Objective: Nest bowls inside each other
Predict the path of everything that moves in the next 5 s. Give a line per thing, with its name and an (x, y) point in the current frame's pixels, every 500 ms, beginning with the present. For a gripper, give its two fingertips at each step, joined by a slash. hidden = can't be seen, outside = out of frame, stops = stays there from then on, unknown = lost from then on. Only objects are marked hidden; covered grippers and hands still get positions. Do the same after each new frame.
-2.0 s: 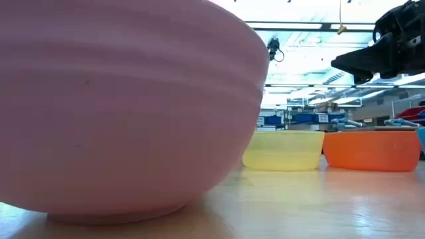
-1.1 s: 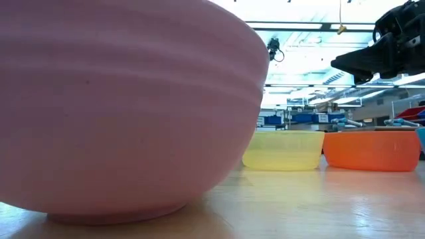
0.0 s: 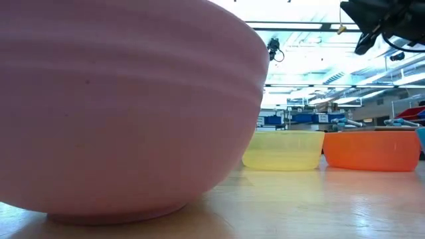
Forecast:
robot's left gripper: (106, 65)/(108, 58) (106, 58)/(107, 50) (97, 16)/(92, 3) (121, 36)/(123, 33) (98, 73)/(94, 74) (104, 67)/(102, 68) (108, 64)/(106, 65) (108, 64)/(107, 65) (108, 64)/(107, 65) (127, 40)/(127, 39) outside
robot's right gripper: outside/(340, 2) (336, 9)/(333, 16) (332, 17)/(331, 23) (286, 7)/(287, 11) (210, 72)/(213, 74) (194, 102)/(198, 105) (189, 116)/(197, 120) (191, 123)/(200, 126) (194, 135)/(195, 135) (173, 69)/(173, 69) (159, 96)/(159, 96)

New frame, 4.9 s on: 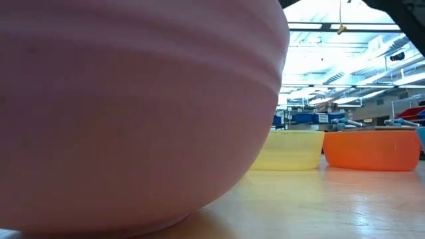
pink bowl: (106, 96) (106, 96) (106, 96) (106, 96) (106, 96) (109, 94) (145, 70) (135, 72) (142, 85) (145, 101) (138, 123)
robot's left gripper: outside outside (132, 3)/outside (120, 5)/outside (109, 1)/outside outside outside outside outside stops
robot's right gripper: (157, 89)/(157, 89) (160, 101)/(166, 104) (190, 76)/(194, 82) (212, 78)/(216, 94) (205, 65)/(212, 93) (191, 112)/(204, 134) (171, 124)/(172, 126) (154, 88)/(154, 88) (159, 89)/(162, 91) (156, 85)/(162, 90) (154, 85)/(163, 93)

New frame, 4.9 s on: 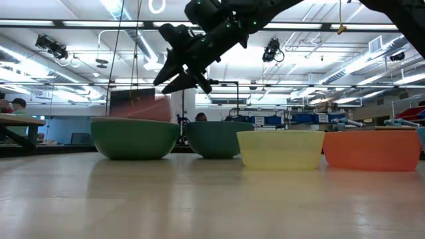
pink bowl: (138, 120) (136, 130) stops
dark teal bowl: (219, 139) (219, 139) (219, 139) (219, 139) (218, 139) (226, 134) (186, 98) (152, 80) (144, 96) (139, 109) (138, 114)
robot's right gripper: (153, 84)/(160, 91) (203, 122)/(211, 124) (211, 125)/(218, 126) (203, 108)/(211, 114) (202, 128)/(211, 130) (210, 143)/(210, 143) (156, 61)/(156, 61) (120, 66)/(121, 66) (116, 62)/(124, 68) (123, 80)/(131, 84) (132, 50)/(138, 54)

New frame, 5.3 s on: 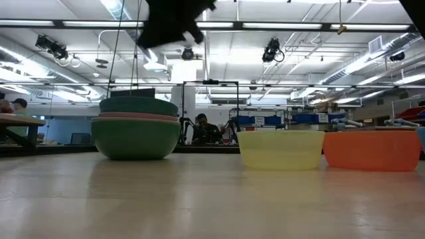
orange bowl: (372, 151) (372, 151) (372, 151) (372, 151) (372, 151) (280, 78) (169, 71) hidden hidden hidden hidden
yellow bowl: (281, 150) (281, 150) (281, 150) (281, 150) (281, 150) (271, 150) stops
robot's right gripper: (140, 47)/(145, 50) (276, 73)/(278, 71) (341, 62)/(345, 66) (359, 122)/(361, 125) (350, 163)/(350, 161) (268, 59)/(268, 59) (139, 53)/(139, 53) (128, 73)/(133, 79) (148, 66)/(156, 74) (302, 18)/(305, 28) (282, 75)/(284, 81)

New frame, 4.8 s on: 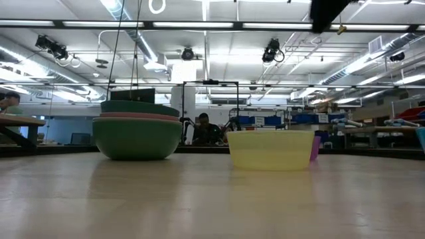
yellow bowl: (271, 150) (271, 150) (262, 136) (251, 118) (200, 89) (161, 70) hidden hidden hidden hidden hidden
robot's right gripper: (313, 24)/(314, 34) (266, 124)/(268, 126) (256, 153)/(259, 152) (264, 158)/(264, 158) (168, 75)/(168, 75) (140, 58)/(140, 58) (135, 56)/(139, 60) (137, 58)/(141, 63) (211, 95)/(213, 98) (350, 22)/(350, 29) outside

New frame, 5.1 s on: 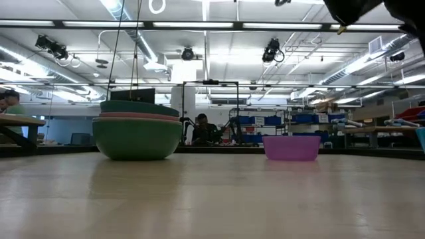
translucent blue bowl: (424, 151) (424, 151) (351, 106) (190, 72) (154, 62) hidden hidden hidden hidden hidden hidden
purple bowl: (292, 147) (292, 147) (292, 147) (292, 147) (292, 147) (292, 147) (292, 147) (292, 147) (292, 147) (294, 147) (225, 68)
robot's right gripper: outside outside (344, 121)/(344, 121) (163, 63)/(163, 63) (134, 62)/(134, 62) (138, 91)/(141, 94) (139, 88)/(145, 94) (261, 90)/(264, 90) (281, 136)/(285, 137) (287, 153)/(289, 153) (211, 67)/(211, 67)

